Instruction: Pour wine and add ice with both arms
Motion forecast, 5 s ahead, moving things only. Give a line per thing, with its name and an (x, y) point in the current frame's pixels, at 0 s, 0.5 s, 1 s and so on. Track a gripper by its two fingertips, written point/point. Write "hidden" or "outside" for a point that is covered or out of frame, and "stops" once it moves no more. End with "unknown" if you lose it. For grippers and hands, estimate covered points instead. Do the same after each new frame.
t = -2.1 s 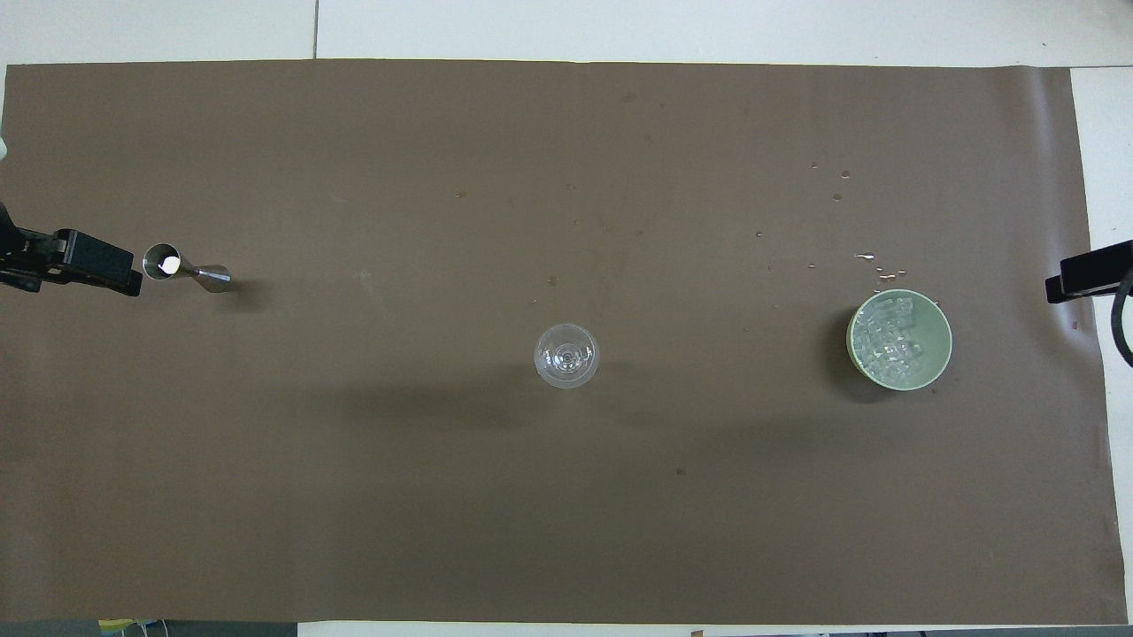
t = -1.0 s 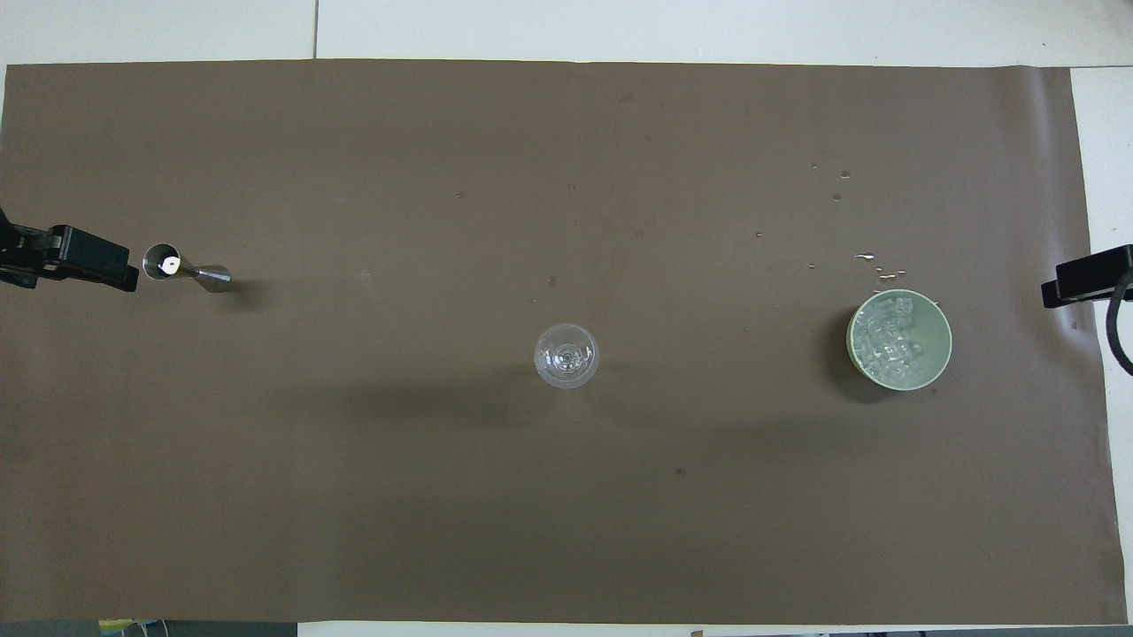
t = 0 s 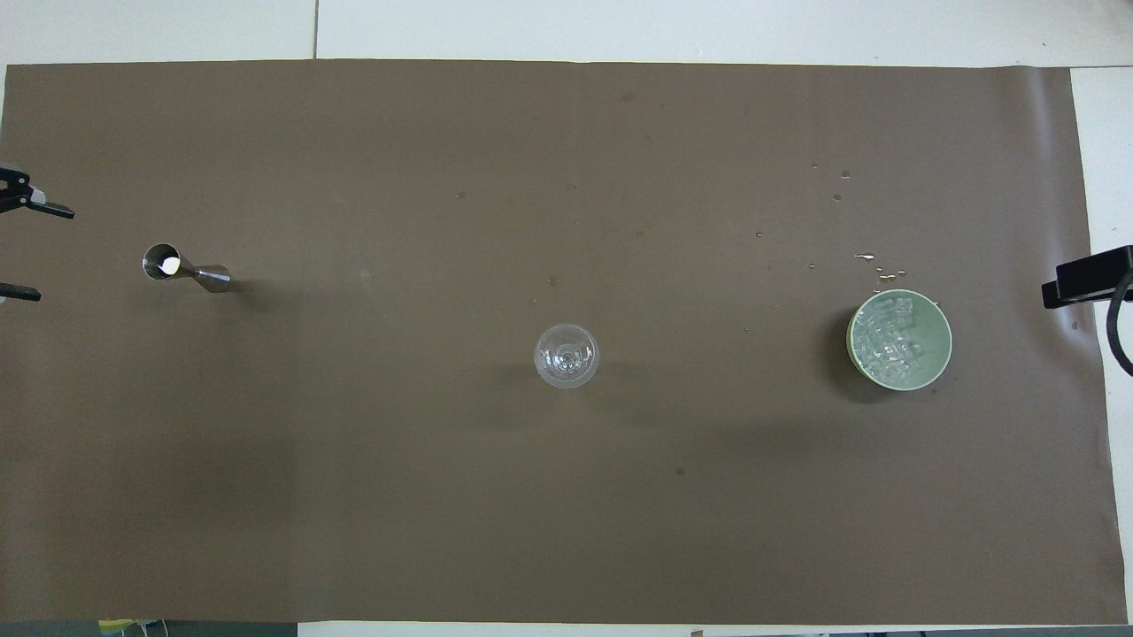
steel jigger: (186, 269) (186, 269) (186, 269) (186, 269) (186, 269) (186, 269) (186, 269) (186, 269) (185, 262) (218, 257) (328, 276)
robot's left gripper: (61, 214)/(33, 290) (81, 226)/(71, 298) (113, 225)/(119, 289) (128, 239)/(142, 300) (163, 257)/(181, 314) (180, 244)/(200, 302) (183, 243)/(204, 298) (198, 254)/(208, 282) (196, 252)/(201, 266) (234, 247)/(238, 263) (362, 264)/(363, 283)

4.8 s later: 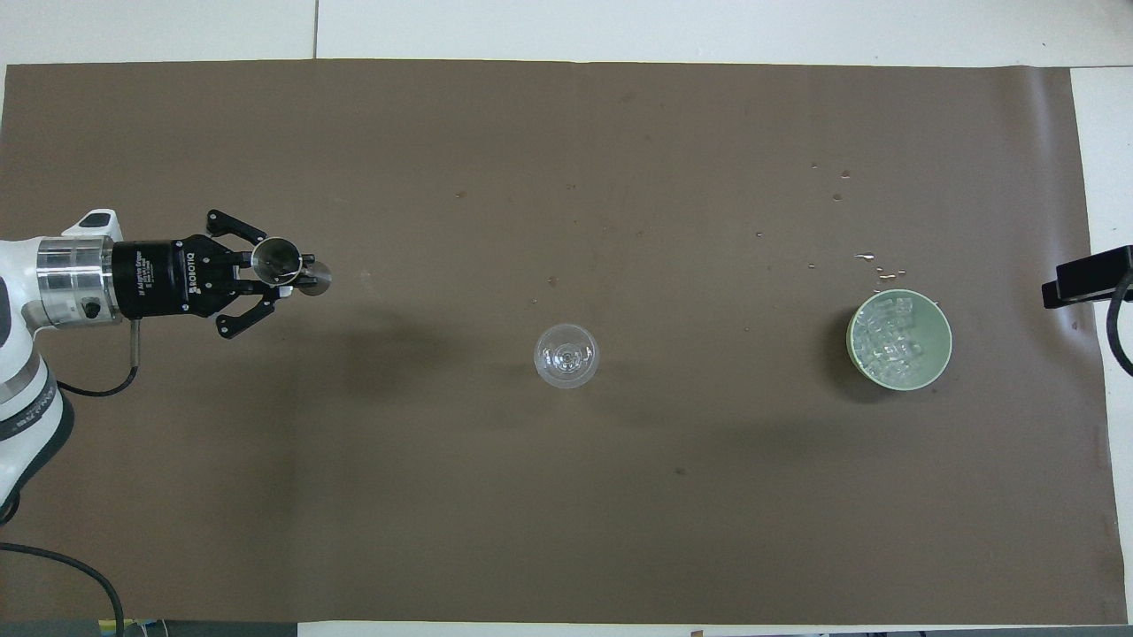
steel jigger: (289, 267) (408, 293) (489, 325) (521, 341) (529, 339) (529, 350) (535, 353) hidden hidden (524, 333) (431, 275)
robot's left gripper: (320, 260)/(322, 278) (434, 292)/(434, 310) (488, 321)/(487, 339) (502, 333)/(500, 351) (503, 321)/(501, 338) (503, 329)/(499, 347) (502, 329)/(497, 346) (503, 329)/(496, 345) (500, 321)/(493, 338) (493, 311)/(489, 330) (411, 261)/(408, 279)
robot's right gripper: outside/(1051, 295) outside/(1051, 295) outside/(1051, 295) outside/(1051, 295) outside/(1051, 295) outside/(1051, 295) outside/(1052, 299) outside/(1054, 308) (1025, 315)/(956, 317) (940, 314)/(904, 317) (919, 320)/(885, 324)

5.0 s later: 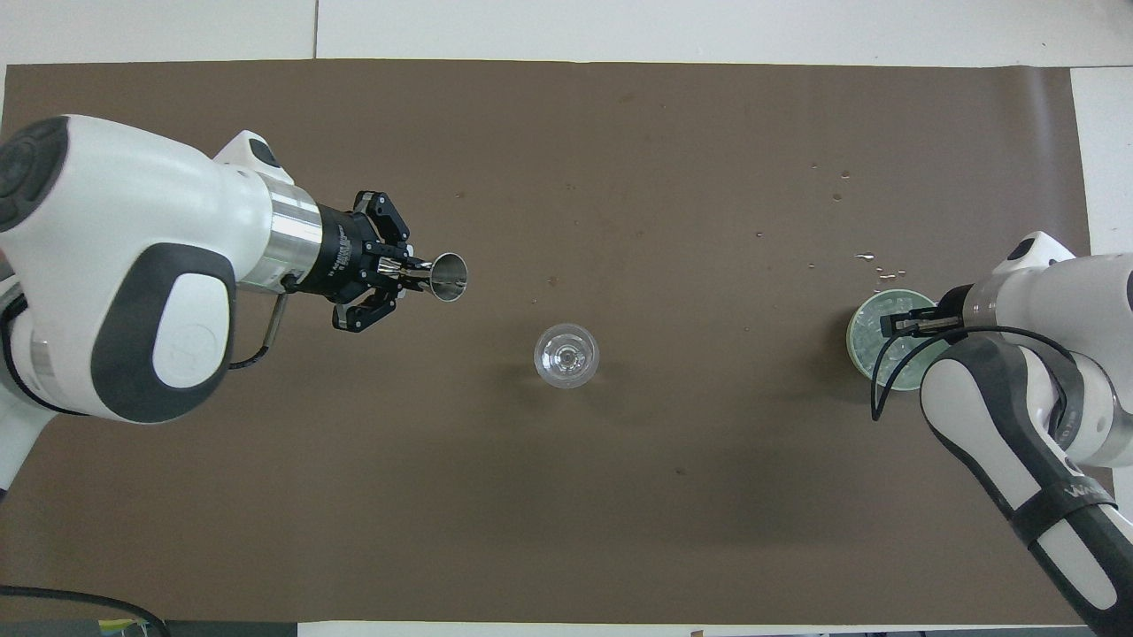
steel jigger: (437, 276) (314, 249) (242, 241) (212, 219) (207, 232) (217, 257) stops
clear ice cube: (896, 350) (896, 350) (896, 350) (896, 350) (896, 350) (896, 350) (896, 350) (902, 326) hidden hidden hidden
robot's left gripper: (417, 263)/(414, 281) (313, 245)/(314, 262) (257, 235)/(261, 251) (230, 213)/(236, 227) (224, 228)/(230, 240) (236, 248)/(242, 261) (204, 250)/(219, 309) (157, 254)/(147, 320) (127, 230)/(89, 292) (112, 230)/(43, 273) (114, 250)/(25, 267)
robot's right gripper: (920, 319)/(885, 323) (914, 333)/(880, 337) (924, 343)/(891, 347) (926, 345)/(894, 349) (923, 347)/(892, 351) (915, 350)/(892, 352) (909, 349)/(894, 351) (912, 326)/(897, 328) (811, 287)/(793, 287) (592, 327)/(571, 326) (579, 358)/(560, 357)

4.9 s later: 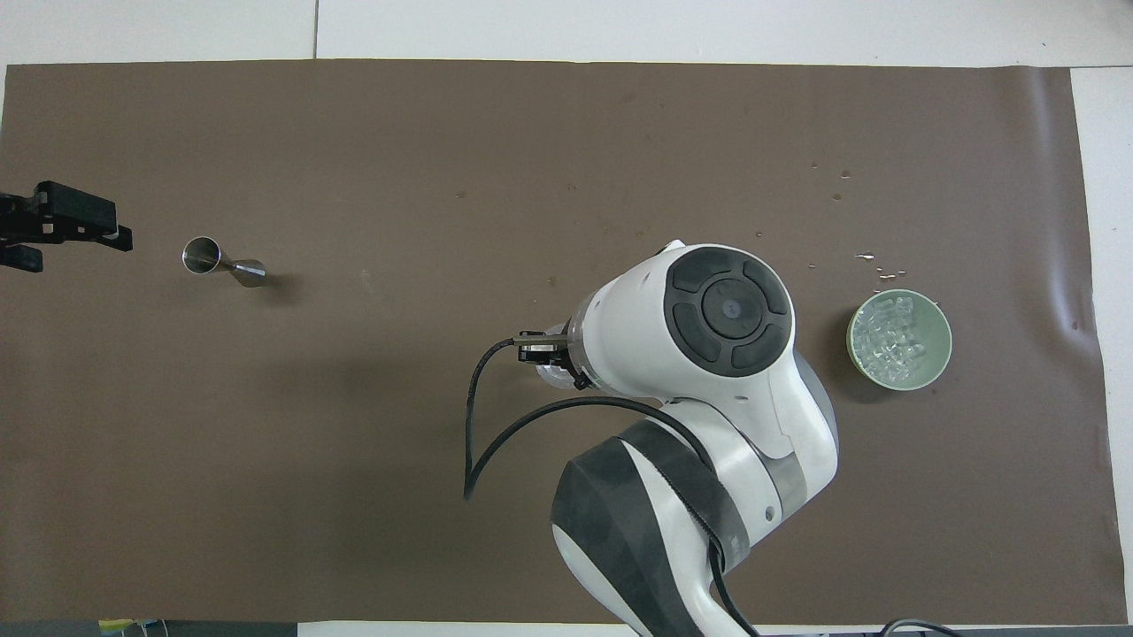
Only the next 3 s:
robot's left gripper: (121, 239)/(38, 260) (120, 289)/(18, 297) (124, 289)/(26, 297) (110, 296)/(13, 302) stops
robot's right gripper: (577, 354)/(558, 353) (583, 364)/(554, 363) (636, 347)/(560, 341) (846, 300)/(761, 278) (1057, 308)/(963, 301) (1125, 307)/(1019, 301) outside/(1042, 308)

